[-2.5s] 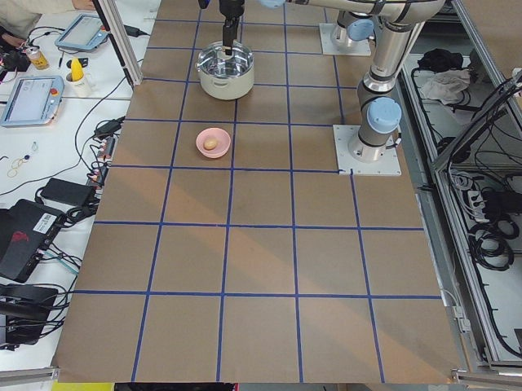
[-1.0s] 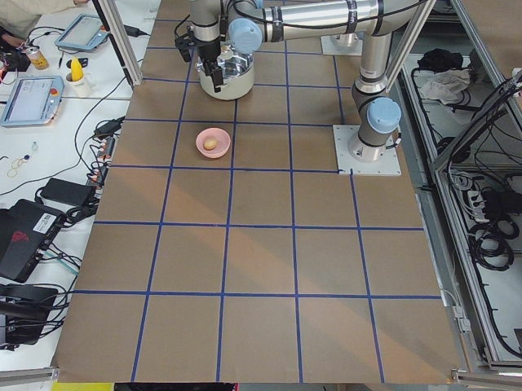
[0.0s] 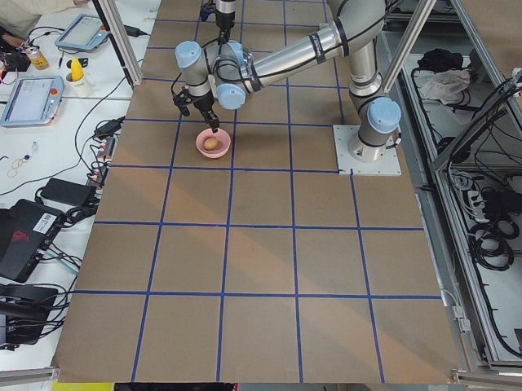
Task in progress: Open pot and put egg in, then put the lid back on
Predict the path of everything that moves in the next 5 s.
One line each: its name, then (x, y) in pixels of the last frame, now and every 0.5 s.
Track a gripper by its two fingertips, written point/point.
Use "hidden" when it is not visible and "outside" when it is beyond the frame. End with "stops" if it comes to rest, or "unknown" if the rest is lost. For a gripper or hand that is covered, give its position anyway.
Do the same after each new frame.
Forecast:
brown egg: (210, 143) (210, 143) (210, 143) (211, 144) (211, 145) (212, 146) (213, 146) (213, 142) (213, 129) (215, 112) (217, 90)
glass pot lid: (225, 59) (224, 39) (223, 18) (222, 3) (224, 0) (226, 0) (226, 0) (227, 0) (227, 0) (228, 0) hidden
robot's left gripper: (216, 132)/(209, 123) (215, 139)/(209, 131) (215, 144)/(208, 136) (216, 146)/(210, 138) (216, 147)/(210, 140) (217, 149)/(211, 141) (217, 150)/(211, 142) (218, 148)/(213, 142) (221, 140)/(216, 133) (219, 109)/(214, 102) (224, 68)/(218, 62)
robot's right gripper: (223, 58)/(226, 51) (222, 55)/(225, 50) (220, 23)/(222, 18) outside outside outside stops

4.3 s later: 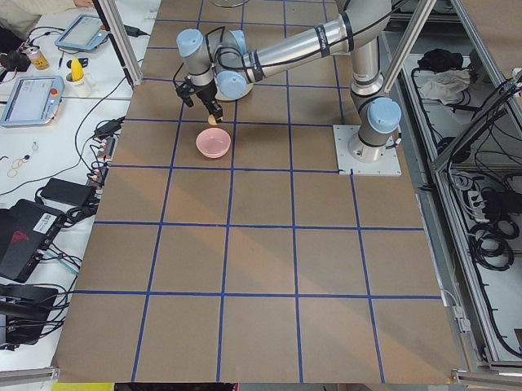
brown egg: (214, 120) (216, 97) (219, 75) (221, 60) (223, 65) (225, 70) stops
glass pot lid: (228, 0) hidden hidden hidden hidden hidden hidden (223, 34) (223, 49) (224, 57) (225, 59)
robot's left gripper: (219, 122)/(213, 116) (222, 79)/(217, 73) (224, 60)/(219, 53) (227, 65)/(223, 59) (229, 66)/(221, 55) (221, 64)/(217, 51) (215, 65)/(216, 50) (224, 55)/(226, 40) (227, 64)/(228, 48) (234, 71)/(235, 55) (236, 74)/(237, 58)
robot's right gripper: outside outside outside outside outside outside (227, 0)/outside (221, 31)/(223, 27) (220, 48)/(222, 43) (223, 52)/(225, 48) (224, 53)/(226, 49)

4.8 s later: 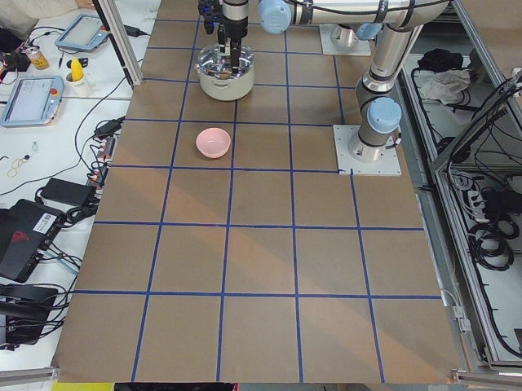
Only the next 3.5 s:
robot's right gripper: (224, 53)/(225, 49) (224, 54)/(226, 49) (224, 53)/(226, 47) (221, 25)/(222, 16) outside outside outside outside

